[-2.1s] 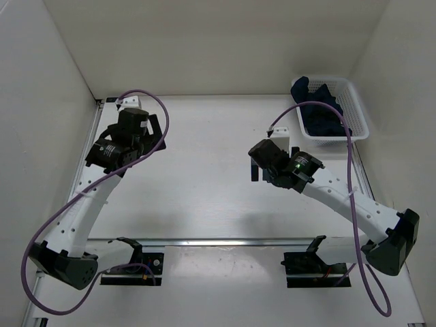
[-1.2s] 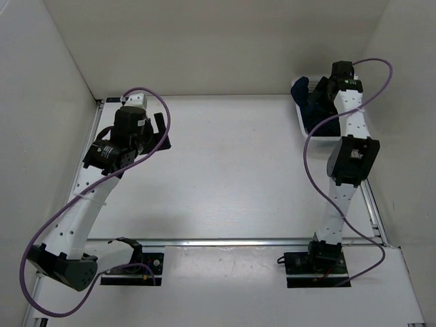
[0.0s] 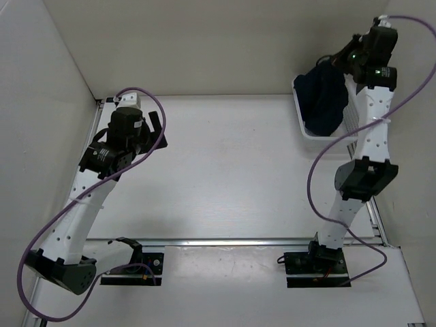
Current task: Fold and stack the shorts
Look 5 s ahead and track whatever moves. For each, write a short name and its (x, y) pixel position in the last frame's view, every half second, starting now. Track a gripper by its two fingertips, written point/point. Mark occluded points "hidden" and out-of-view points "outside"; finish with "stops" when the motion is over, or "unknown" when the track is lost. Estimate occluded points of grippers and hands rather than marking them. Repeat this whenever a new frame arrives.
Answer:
navy blue shorts: (322, 97) (291, 129) (258, 166) (258, 166) (258, 166) (220, 125) (151, 128) (213, 176) (224, 178) stops
robot's left gripper: (138, 142)/(163, 136) (126, 148)/(151, 138) (161, 158)/(183, 153) (203, 159)/(223, 161) (220, 161)/(220, 161) (160, 87)/(160, 87) (114, 54)/(114, 54) (195, 117)/(213, 112) (200, 184)/(206, 184) (204, 213)/(222, 212) (202, 197)/(202, 197)
robot's right gripper: (330, 58)/(330, 58) (223, 117)/(239, 112) (267, 139)/(278, 141) (257, 181)/(277, 185) (261, 189)/(261, 189) (245, 109)/(245, 109) (220, 125)/(220, 125) (259, 163)/(276, 170) (257, 165)/(274, 170) (250, 163)/(250, 163) (272, 167)/(272, 167)

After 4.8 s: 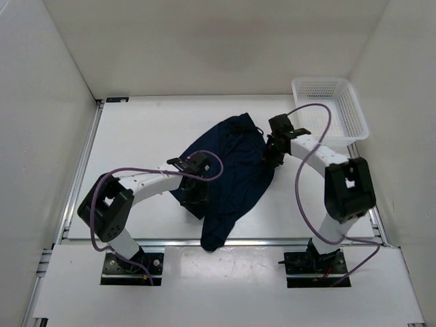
navy blue shorts: (224, 178) (225, 177) (225, 176) (225, 176) (227, 173) (225, 168) (222, 164) (222, 164) (214, 162) stops
robot's left gripper: (194, 208)/(207, 207) (186, 181)/(186, 181) (165, 139)/(178, 136) (184, 201)/(203, 201) (179, 184)/(179, 184) (151, 139)/(170, 132) (205, 193)/(223, 194) (207, 190)/(207, 190) (142, 168)/(160, 159) (172, 201)/(190, 195) (186, 198)/(190, 197)
robot's right gripper: (263, 164)/(263, 164) (274, 173)/(274, 173) (274, 173)/(274, 173) (273, 173)/(273, 173) (273, 173)/(273, 173) (272, 173)/(272, 173) (272, 173)/(272, 173) (272, 173)/(272, 173) (271, 174)/(271, 174) stops

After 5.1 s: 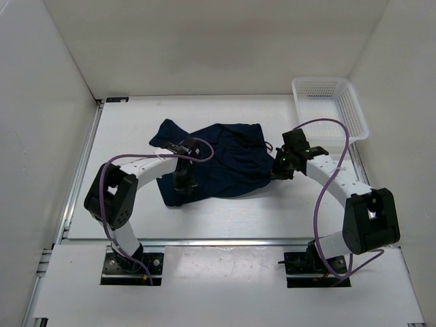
navy blue shorts: (213, 162) (213, 162) (213, 163) (213, 163) (213, 163) (215, 155) (213, 148) (218, 165) (219, 169) (219, 168) (216, 144)
robot's left gripper: (189, 194)/(189, 194) (153, 168)/(153, 168) (147, 176)/(159, 170) (159, 185)/(175, 179) (167, 183)/(167, 183) (160, 151)/(160, 151) (140, 108)/(140, 108) (152, 203)/(166, 193) (156, 216)/(172, 201) (168, 208)/(168, 208) (156, 122)/(156, 122)
robot's right gripper: (269, 176)/(269, 176) (269, 176)/(269, 176) (270, 182)/(270, 182) (269, 182)/(269, 182) (269, 182)/(269, 182) (267, 166)/(267, 166) (274, 118)/(274, 118) (279, 199)/(296, 208) (265, 188)/(280, 200) (268, 187)/(272, 191) (270, 115)/(270, 115)

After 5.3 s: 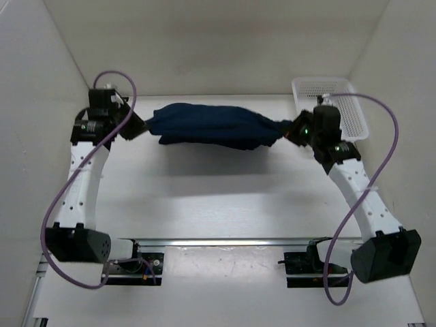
navy blue shorts: (214, 126) (222, 169) (222, 165) (207, 149) (201, 176) (210, 182) (219, 183) (222, 183) (222, 183) (220, 183) (210, 174)
robot's left gripper: (150, 127)/(150, 127) (163, 194)/(163, 194) (163, 192)/(163, 192) (135, 124)/(135, 124) (71, 134)/(71, 134) (115, 99)/(115, 99) (144, 125)/(161, 117) (190, 191)/(190, 191) (178, 221)/(190, 218) (177, 207)/(177, 207) (150, 175)/(150, 175)
robot's right gripper: (281, 130)/(281, 130) (273, 193)/(285, 205) (271, 195)/(271, 195) (284, 130)/(284, 130) (319, 132)/(319, 132) (293, 131)/(293, 131) (263, 128)/(283, 134) (273, 179)/(290, 184) (273, 185)/(291, 192) (272, 186)/(290, 193) (265, 182)/(280, 190)

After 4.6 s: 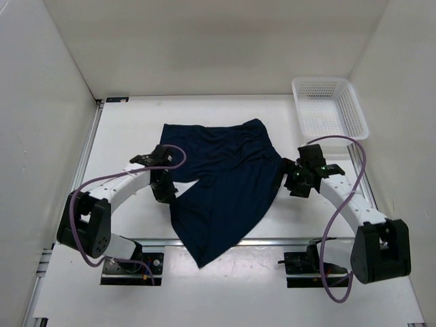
navy blue shorts: (220, 183) (208, 172) (205, 164) (209, 166) (212, 168) (215, 168) (224, 170) (221, 159) (219, 151) stops
robot's left gripper: (174, 203)/(174, 203) (148, 175)/(148, 175) (141, 154)/(145, 151) (133, 177)/(150, 164) (152, 217)/(166, 203) (163, 211)/(163, 211) (158, 196)/(158, 196) (168, 120)/(168, 120) (161, 139)/(175, 128) (162, 169)/(179, 159) (174, 167)/(174, 167)
robot's right gripper: (272, 186)/(289, 193) (265, 182)/(279, 189) (264, 175)/(264, 175) (269, 183)/(269, 183) (272, 184)/(272, 184) (274, 186)/(274, 186) (285, 198)/(285, 198) (283, 151)/(283, 151) (275, 130)/(292, 137) (267, 161)/(285, 171) (266, 165)/(274, 170)

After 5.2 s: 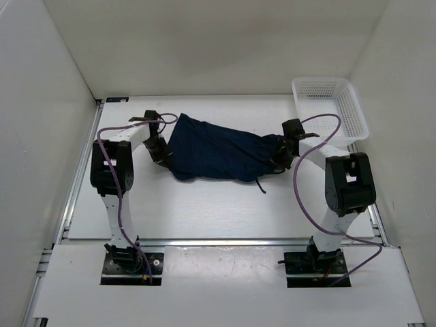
navy blue shorts: (220, 151) (219, 173) (220, 184) (220, 183) (221, 182) (221, 182) (222, 181) (227, 180) (218, 182) (203, 186) (195, 187)
robot's left gripper: (171, 168)/(171, 168) (154, 194)/(164, 187) (149, 192)/(166, 180) (148, 191)/(164, 180) (149, 190)/(166, 179) (148, 189)/(165, 179) (153, 186)/(159, 182) (164, 189)/(164, 189) (173, 189)/(173, 189) (173, 189)/(173, 189) (151, 186)/(161, 177)
robot's right gripper: (271, 168)/(271, 168) (276, 191)/(286, 197) (288, 193)/(297, 197) (284, 185)/(284, 185) (284, 171)/(305, 179) (280, 184)/(293, 190) (289, 182)/(290, 182) (282, 155)/(284, 155) (241, 157)/(243, 157) (198, 160)/(199, 160) (191, 173)/(205, 168)

